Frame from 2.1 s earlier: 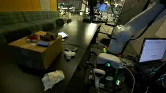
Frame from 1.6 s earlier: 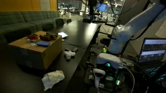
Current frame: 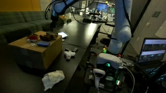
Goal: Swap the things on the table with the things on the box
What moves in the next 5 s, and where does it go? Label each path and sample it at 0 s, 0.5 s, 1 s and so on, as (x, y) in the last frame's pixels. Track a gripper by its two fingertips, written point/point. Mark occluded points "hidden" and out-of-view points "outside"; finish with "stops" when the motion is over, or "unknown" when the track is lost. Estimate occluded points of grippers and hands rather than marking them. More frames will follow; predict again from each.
brown plush animal: (48, 37) (48, 37) (48, 37) (49, 37) (49, 38) (49, 38) (50, 37) (52, 34) (59, 34) (66, 43) (67, 52)
gripper: (54, 28)/(52, 31) (53, 31)/(50, 34) (52, 31)/(49, 35) (53, 33)/(50, 36) (54, 35)/(50, 38) (52, 38)/(50, 39) (52, 37)/(51, 38) (53, 34)/(53, 35) (60, 33)/(60, 34) (68, 43)/(68, 43) (68, 52)/(67, 52)

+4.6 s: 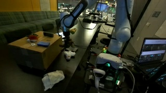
brown plush animal: (67, 45) (67, 53) (68, 56) (69, 59) (70, 61) stops
white plush toy: (69, 55) (69, 55) (70, 55) (70, 54) (70, 54) (70, 54) (70, 54) (70, 53) (69, 51) (68, 43) (61, 34)
gripper: (68, 45)/(68, 45) (68, 53)/(67, 54) (67, 56)/(66, 57) (68, 53)/(65, 56) (70, 52)/(67, 55) (71, 52)/(67, 55) (70, 53)/(67, 56) (69, 54)/(67, 55) (68, 52)/(68, 53) (69, 44)/(68, 45) (62, 35)/(61, 35)

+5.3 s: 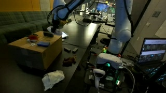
white plush toy: (55, 31) (49, 34) (46, 38) stops
gripper: (55, 33)/(54, 33) (49, 36)/(48, 36) (46, 40)/(46, 40) (44, 37)/(42, 39) (45, 30)/(41, 33) (50, 29)/(46, 32) (51, 33)/(48, 36) (52, 34)/(49, 36) (53, 33)/(49, 36) (53, 35)/(50, 37) (54, 33)/(52, 35)

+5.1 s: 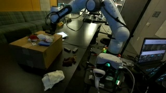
black whiteboard eraser: (50, 32) (57, 29) (65, 34) (70, 42) (70, 47) stops
gripper: (54, 33)/(52, 35) (61, 29)/(59, 30) (69, 33)/(68, 35) (73, 42)/(72, 43) (74, 47)/(72, 48) (73, 46)/(71, 48) (72, 44)/(69, 46) (70, 44)/(67, 46) (70, 47)/(67, 49) (70, 49)/(67, 51) (70, 49)/(67, 51)

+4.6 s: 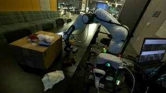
black whiteboard eraser: (67, 50) (67, 50) (67, 50) (67, 50) (69, 48) (68, 39) (63, 32) (57, 32) (54, 33) (53, 34) (52, 35)
gripper: (70, 49)/(67, 51) (70, 49)/(67, 51) (70, 49)/(68, 52) (70, 49)/(68, 51) (72, 47)/(70, 48) (72, 39)/(70, 40) (66, 32)/(64, 33) (59, 32)/(57, 33) (56, 34)/(54, 36) (55, 35)/(53, 37) (53, 30)/(50, 33)

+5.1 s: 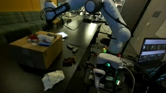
red plush toy: (33, 38) (33, 38) (33, 38) (33, 38) (33, 38) (33, 38) (33, 38) (33, 38) (33, 38) (32, 36) (30, 33)
gripper: (52, 28)/(48, 32) (45, 27)/(41, 30) (42, 29)/(37, 32) (40, 30)/(35, 34) (37, 32)/(32, 35) (38, 36)/(33, 39) (38, 37)/(33, 41) (37, 36)/(32, 39) (37, 37)/(32, 40) (35, 37)/(33, 38) (32, 33)/(31, 34)

